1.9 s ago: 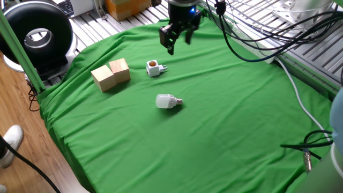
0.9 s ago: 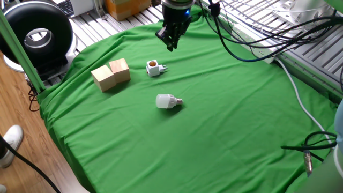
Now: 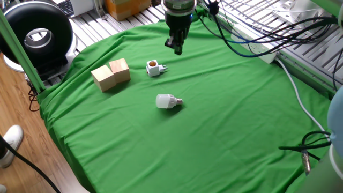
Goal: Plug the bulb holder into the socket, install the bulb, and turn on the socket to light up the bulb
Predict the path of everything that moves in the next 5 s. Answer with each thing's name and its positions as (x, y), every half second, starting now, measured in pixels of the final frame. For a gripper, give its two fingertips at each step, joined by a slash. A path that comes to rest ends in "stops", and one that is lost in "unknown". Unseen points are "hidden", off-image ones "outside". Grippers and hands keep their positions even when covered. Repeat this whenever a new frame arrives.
gripper: (175, 51)/(175, 51) (173, 51)/(173, 51) (169, 54)/(169, 53) (169, 56)/(169, 55) (170, 62)/(172, 54) (155, 61)/(156, 51) (150, 65)/(151, 55) (145, 65)/(144, 53) (144, 67)/(142, 56) (148, 72)/(144, 60) (150, 74)/(146, 63)

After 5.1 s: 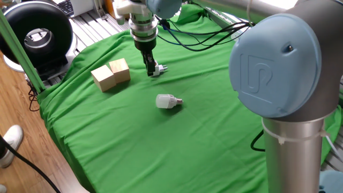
gripper: (151, 75)/(147, 63) (153, 77)/(149, 65) (154, 78)/(150, 67) (154, 79)/(151, 70) (154, 74)/(153, 74) (154, 70)/(154, 70) (156, 66)/(156, 65) (154, 69)/(154, 66) (156, 72)/(153, 65) stops

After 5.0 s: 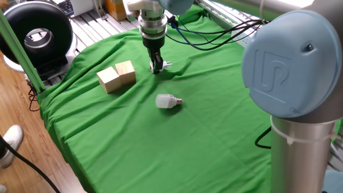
gripper: (157, 75)/(153, 65) (158, 73)/(154, 63) (159, 74)/(154, 64) (158, 77)/(154, 67) (158, 77)/(154, 67) (158, 78)/(155, 67) (159, 78)/(155, 69) (158, 73)/(158, 73) (157, 70)/(157, 69) (157, 64)/(157, 64) (157, 63)/(156, 63)

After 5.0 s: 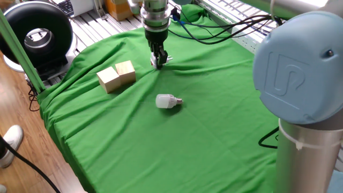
white plug-in bulb holder: (160, 60) (160, 60) (160, 63) (160, 70) stops
gripper: (157, 63)/(157, 63) (161, 68)/(155, 57) (160, 72)/(153, 59) (158, 73)/(152, 61) (160, 75)/(153, 62) (162, 80)/(156, 68) (160, 76)/(155, 65) (161, 75)/(156, 66) (162, 76)/(157, 67) (161, 76)/(158, 70) (160, 72)/(160, 71)

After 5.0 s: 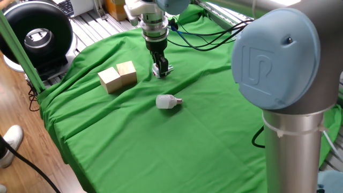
white plug-in bulb holder: (161, 70) (161, 64) (163, 62) (166, 61) (169, 58) (169, 58) (193, 55) (206, 53) (215, 51) stops
gripper: (162, 76)/(157, 67) (161, 76)/(158, 70) (160, 72)/(160, 71) (159, 68)/(159, 68) (161, 65)/(161, 65) (163, 65)/(163, 65) (176, 61)/(176, 60) (185, 60)/(185, 60) (189, 59)/(189, 59) (207, 55)/(207, 55) (214, 55)/(214, 55)

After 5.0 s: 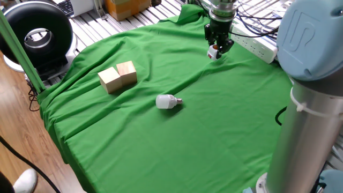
white plug-in bulb holder: (215, 51) (230, 47) (238, 48) (238, 49) (238, 49) (240, 50) (243, 51) (243, 53) (244, 53) stops
gripper: (231, 49)/(231, 49) (235, 49)/(235, 49) (236, 51)/(236, 51) (237, 52)/(237, 52) (239, 53)/(239, 53) (242, 54)/(241, 54) (242, 54)/(242, 54) (242, 56)/(241, 56) (242, 56)/(242, 56) stops

